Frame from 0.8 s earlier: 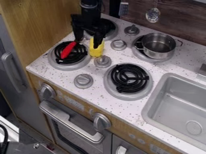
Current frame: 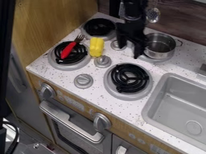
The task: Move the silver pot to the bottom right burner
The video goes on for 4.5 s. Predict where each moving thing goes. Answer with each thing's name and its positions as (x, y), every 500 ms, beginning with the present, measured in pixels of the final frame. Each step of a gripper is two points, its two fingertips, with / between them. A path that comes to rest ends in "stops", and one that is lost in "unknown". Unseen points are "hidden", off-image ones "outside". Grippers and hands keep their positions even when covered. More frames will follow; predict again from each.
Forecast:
silver pot: (158, 46) (158, 46) (158, 46) (158, 46) (156, 47) (145, 44) (134, 63) (128, 77) (129, 79) (130, 80)
black robot gripper: (121, 48)/(136, 59) (144, 49)/(156, 61) (158, 50)/(167, 65) (157, 50)/(165, 64) (161, 58)/(163, 62) (152, 55)/(154, 59) (142, 74)/(144, 78) (138, 88)/(140, 93) (138, 81)/(148, 89) (139, 72)/(156, 85)

